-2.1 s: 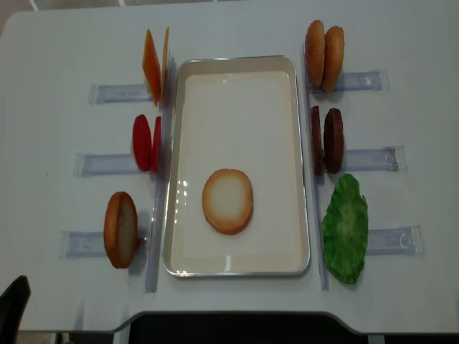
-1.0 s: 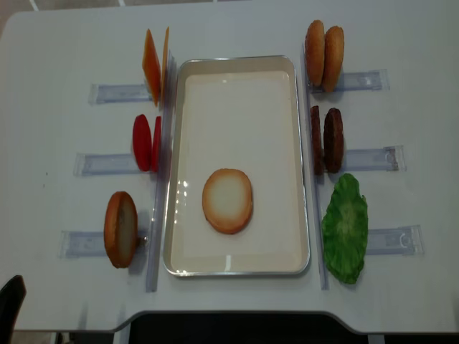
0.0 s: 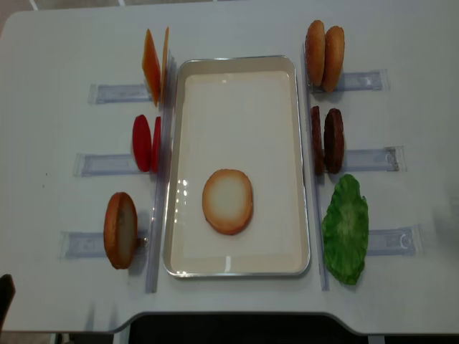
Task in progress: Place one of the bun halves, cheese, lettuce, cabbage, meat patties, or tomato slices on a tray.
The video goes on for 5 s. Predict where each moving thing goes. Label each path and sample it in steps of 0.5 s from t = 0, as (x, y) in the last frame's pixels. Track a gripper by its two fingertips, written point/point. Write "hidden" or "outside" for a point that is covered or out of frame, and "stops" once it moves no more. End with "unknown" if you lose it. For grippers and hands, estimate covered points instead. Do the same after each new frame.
green lettuce leaf: (349, 225) (349, 225) (349, 225) (349, 225) (349, 225) (349, 225) (349, 225) (348, 225) (347, 226) (351, 228) (355, 210)
right gripper: outside outside (401, 168)/(430, 173) (378, 180)/(411, 181) (361, 191)/(398, 191) (348, 203)/(388, 202) (338, 213)/(380, 212) (340, 218)/(369, 217) (349, 219)/(356, 218) (357, 223)/(365, 221) (365, 205)/(373, 205)

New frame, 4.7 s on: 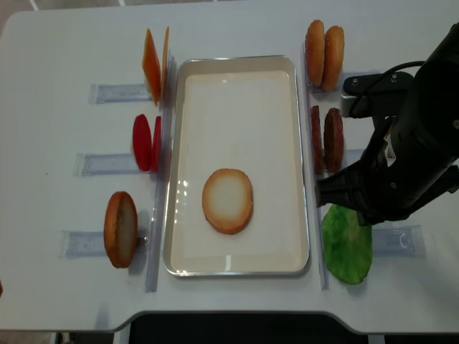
green lettuce leaf: (354, 229) (354, 196) (295, 186) (236, 177) (204, 179) (205, 164) (209, 163) (210, 176) (211, 188) (214, 193) (217, 193)
right gripper: (362, 224)/(370, 223) (364, 191)/(373, 192) (305, 179)/(312, 181) (245, 169)/(250, 171) (211, 171)/(216, 174) (210, 155)/(216, 159) (215, 154)/(221, 158) (217, 166)/(223, 169) (219, 177)/(225, 181) (224, 182)/(230, 186) (230, 183)/(236, 187)

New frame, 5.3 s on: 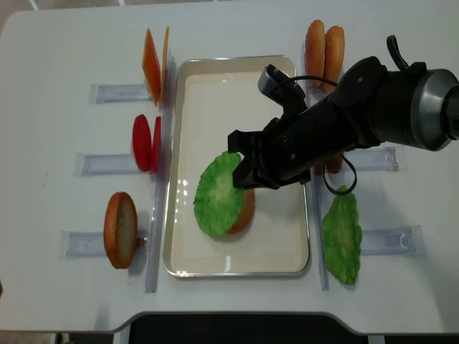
green lettuce leaf: (219, 193) (226, 198) (228, 199) stops
right gripper: (235, 183)/(240, 187) (240, 188)/(251, 192) (235, 185)/(259, 192) (236, 178)/(269, 186) (248, 156)/(284, 161) (271, 129)/(311, 130) (314, 126)/(352, 123) (365, 139)/(392, 138) (416, 152)/(432, 153) (449, 161)/(458, 162) outside

